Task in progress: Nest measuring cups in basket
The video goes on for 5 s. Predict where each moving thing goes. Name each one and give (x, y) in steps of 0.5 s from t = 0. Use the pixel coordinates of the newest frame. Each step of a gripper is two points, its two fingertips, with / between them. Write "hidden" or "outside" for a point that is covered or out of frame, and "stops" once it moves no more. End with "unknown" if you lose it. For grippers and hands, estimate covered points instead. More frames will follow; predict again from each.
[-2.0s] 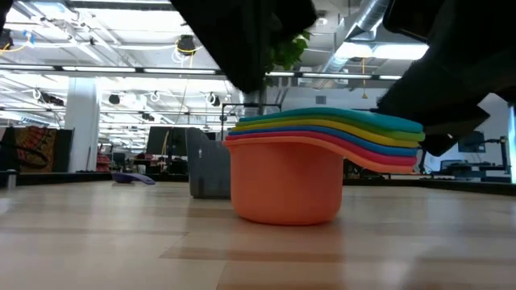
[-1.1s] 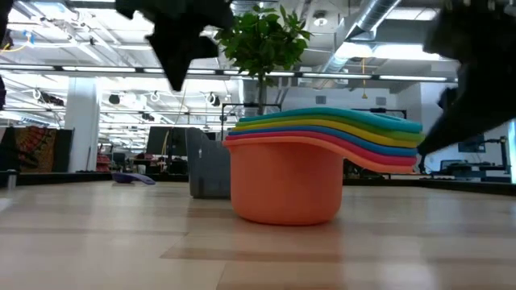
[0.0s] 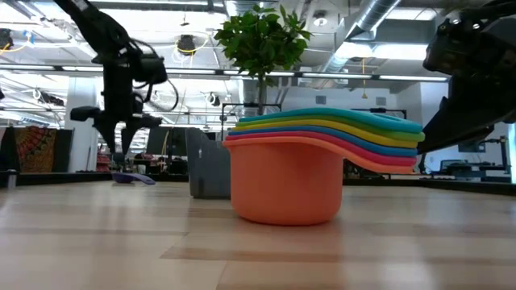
small purple measuring cup: (131, 178) (131, 178) (131, 178) (134, 173) (125, 169) (115, 174) (111, 178) (107, 182) (104, 182) (107, 181) (151, 106)
left gripper: (113, 155)/(125, 155) (112, 164)/(122, 163) (112, 174)/(119, 172) (120, 166)/(123, 164) (115, 156)/(119, 155) (105, 161)/(109, 160) (99, 164)/(106, 163) (92, 161)/(105, 162) (81, 180)/(94, 174) (96, 176)/(103, 173) (141, 113)/(146, 107)
right gripper: (414, 150)/(418, 152) (415, 151)/(419, 154) (416, 153)/(420, 155) (429, 150)/(435, 153) (428, 144)/(435, 148) (423, 142)/(430, 145) (425, 141)/(432, 144) (431, 138)/(438, 142) stops

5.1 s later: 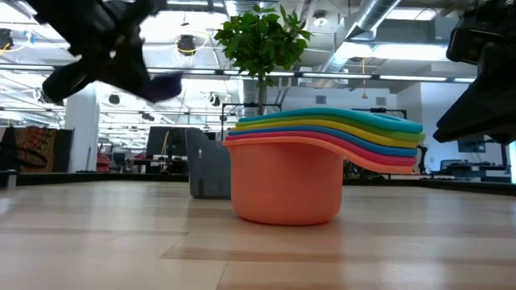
small purple measuring cup: (162, 87) (211, 85) (261, 82) (303, 87) (316, 117) (318, 117) (318, 117) (322, 116) (339, 117) (350, 118) (351, 118)
stack of colorful measuring cups: (306, 164) (306, 164) (306, 164) (306, 164) (306, 164) (307, 164) (308, 164) (310, 164) (324, 164) (333, 164) (333, 164)
left gripper: (151, 98)/(156, 91) (188, 104)/(193, 94) (225, 110)/(231, 96) (253, 116)/(262, 100) (245, 119)/(268, 110) (237, 107)/(236, 107) (262, 133)/(226, 122) (315, 155)/(273, 135) (332, 147)/(308, 134) (332, 148)/(313, 135) (331, 148)/(312, 135)
right gripper: (434, 137)/(440, 141) (431, 137)/(438, 141) (429, 138)/(436, 142) (427, 138)/(434, 142) (427, 137)/(434, 141) (421, 117)/(428, 131) (416, 104)/(422, 132) (411, 101)/(416, 140) (413, 111)/(415, 145) (429, 84)/(422, 124) (429, 88)/(416, 139)

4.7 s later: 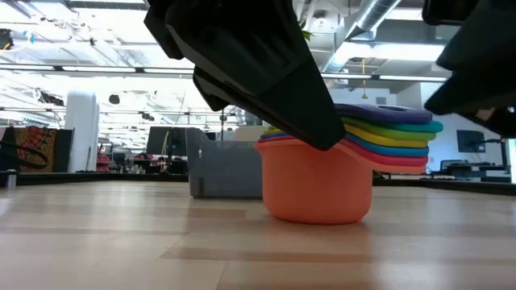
small purple measuring cup: (351, 118) (351, 118) (353, 118) (354, 118) (354, 118) (354, 118) (354, 118) (354, 118) (341, 114) (332, 120) (314, 113)
stack of colorful measuring cups: (333, 164) (333, 164) (334, 164) (334, 164) (334, 164) (334, 164) (334, 164) (334, 164) (328, 161) (322, 164) (309, 151)
left gripper: (331, 148)/(312, 135) (331, 148)/(312, 135) (340, 140)/(318, 131) (344, 138)/(322, 130) (323, 140)/(303, 130) (276, 130)/(265, 124) (263, 137)/(259, 129) (252, 140)/(250, 131) (261, 133)/(255, 125) (294, 113)/(276, 107) (292, 94)/(275, 89)
right gripper: (437, 62)/(426, 107) (424, 106)/(410, 161) (417, 118)/(416, 155) (412, 117)/(415, 153) (451, 74)/(431, 130) (467, 66)/(410, 151) (364, 59)/(365, 169) (339, 78)/(348, 166) (335, 88)/(342, 160) (330, 94)/(338, 166) (316, 99)/(329, 151)

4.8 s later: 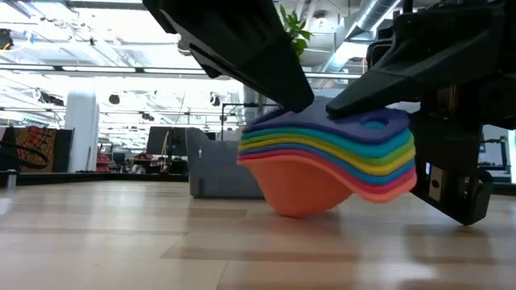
small purple measuring cup: (326, 123) (297, 96) (269, 70) (268, 62) (285, 68) (272, 80) (259, 93) (249, 108) (242, 122) (231, 126) (230, 123)
stack of colorful measuring cups: (318, 164) (295, 132) (271, 99) (273, 89) (293, 93) (279, 104) (265, 116) (257, 133) (249, 151) (244, 155) (241, 155)
left gripper: (305, 110)/(286, 106) (272, 69)/(259, 64) (240, 27)/(232, 22) (221, 17)/(216, 12) (212, 28)/(207, 23) (207, 36)/(202, 31) (203, 43)/(197, 39) (201, 46)/(195, 42) stops
right gripper: (327, 110)/(337, 168) (300, 81)/(317, 127) (273, 52)/(297, 86) (267, 46)/(291, 73) (276, 55)/(295, 77) (260, 68)/(275, 90) (245, 82)/(255, 104) (234, 97)/(242, 120) (227, 111)/(232, 137) (218, 100)/(225, 142) (221, 94)/(231, 139)

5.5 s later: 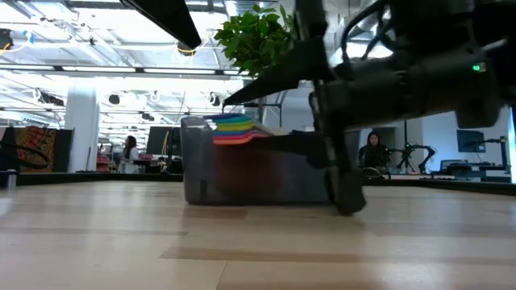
small purple measuring cup: (235, 125) (283, 104) (304, 120) (314, 129) (313, 133) (313, 135) (313, 135) (316, 135) (319, 136) stops
stack of colorful measuring cups: (245, 157) (293, 141) (306, 151) (310, 157) (310, 161) stops
gray translucent plastic basket: (270, 165) (299, 166) (303, 165) stops
left gripper: (197, 48)/(191, 43) (197, 48)/(191, 44) (197, 48)/(192, 44) (197, 48)/(191, 44) (197, 49)/(192, 45) (208, 52)/(203, 48) (209, 41)/(203, 37) (200, 25)/(195, 21) (204, 39)/(199, 36) (216, 71)/(210, 69) (228, 103)/(221, 101)
right gripper: (223, 102)/(242, 143) (290, 81)/(290, 121) (305, 94)/(317, 133) (314, 102)/(332, 141) (325, 106)/(344, 135) (338, 68)/(358, 77) (311, 63)/(331, 59) (306, 121)/(320, 119) (332, 151)/(340, 151) (356, 152)/(363, 151) (381, 153)/(386, 152)

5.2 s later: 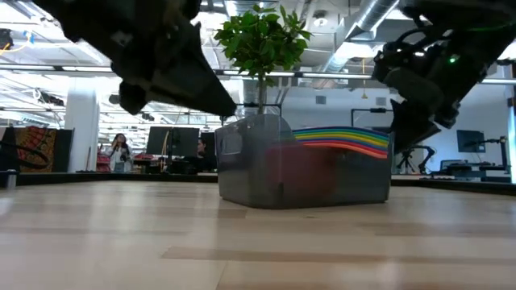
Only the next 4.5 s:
small purple measuring cup: (322, 137) (312, 136) (290, 135) stops
stack of colorful measuring cups: (313, 163) (304, 163) (286, 162) stops
left gripper: (232, 115)/(226, 114) (226, 123)/(220, 121) (192, 99)/(187, 98) (166, 76)/(162, 74) (167, 75)/(165, 72) (165, 70)/(163, 67) (161, 64)/(159, 61) (154, 61)/(153, 58) (142, 74)/(140, 70) (140, 88)/(139, 85)
right gripper: (390, 154)/(395, 152) (393, 152)/(397, 150) (384, 115)/(390, 115) (390, 5)/(400, 5) (402, 29)/(408, 31) (407, 47)/(410, 50) (406, 60)/(409, 63) (406, 70)/(408, 73) stops

